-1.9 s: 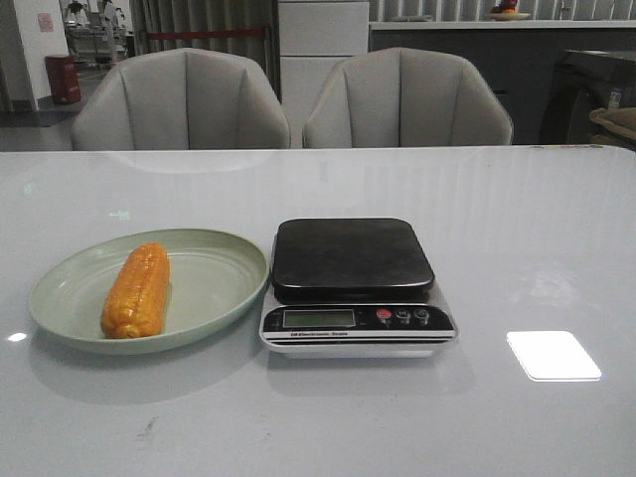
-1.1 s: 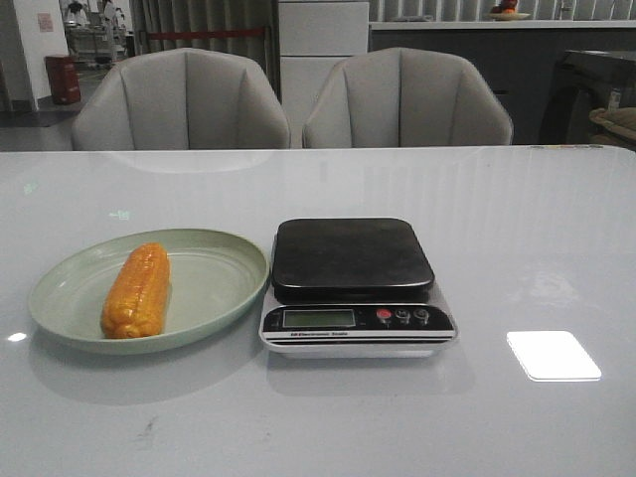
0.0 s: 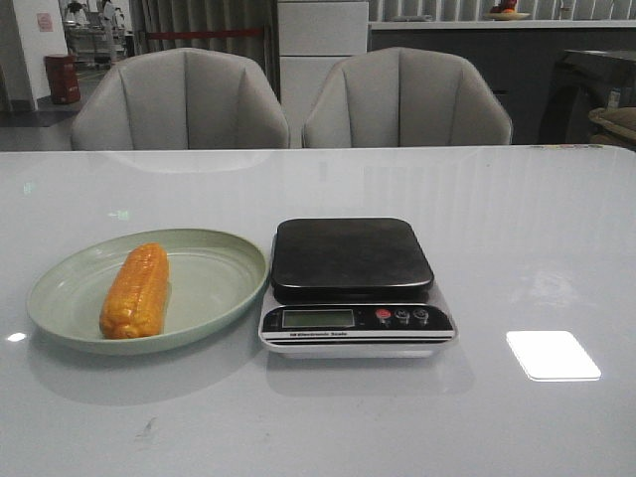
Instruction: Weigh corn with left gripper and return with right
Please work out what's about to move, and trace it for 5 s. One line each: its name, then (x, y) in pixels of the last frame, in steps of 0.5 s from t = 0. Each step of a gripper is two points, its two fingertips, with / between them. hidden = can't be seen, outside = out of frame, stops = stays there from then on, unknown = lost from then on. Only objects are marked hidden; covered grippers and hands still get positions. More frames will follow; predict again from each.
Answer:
orange corn cob: (137, 291) (137, 291) (137, 291) (139, 291) (143, 291) (164, 282) (284, 224) (348, 235) (354, 235) stops
robot's left gripper: outside outside outside (53, 215)/(118, 218) (107, 312)/(170, 313) (149, 303)/(185, 298) (274, 215)/(306, 209) (347, 255)/(391, 248) (339, 200)/(400, 188) (215, 102)/(286, 90) (40, 71)/(109, 64)

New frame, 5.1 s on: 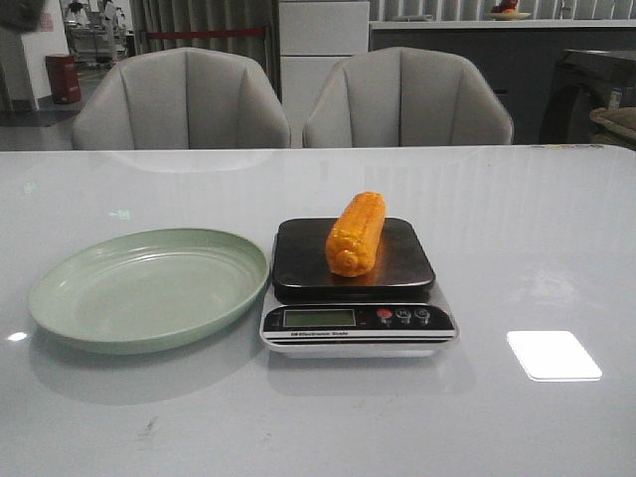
orange corn cob: (355, 235) (355, 235) (355, 235) (355, 235) (355, 235) (355, 235) (355, 235) (355, 235) (349, 227) (277, 212) (159, 230)
robot's left gripper: outside/(18, 16) outside stops
robot's right gripper: outside outside outside outside outside outside (408, 88)/(498, 114) (319, 184)/(397, 198) (316, 263)/(383, 276) (269, 230)/(323, 239) (96, 260)/(159, 271)

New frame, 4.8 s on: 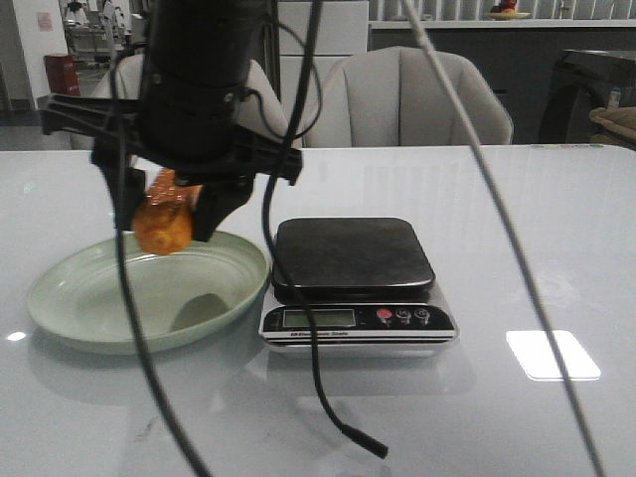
orange corn cob: (168, 209) (143, 267) (133, 291) stops
robot's right gripper: (131, 234)/(192, 244) (97, 303)/(165, 314) (159, 221)/(234, 234) (309, 153)/(384, 151) (501, 83)/(586, 83) outside outside outside stops

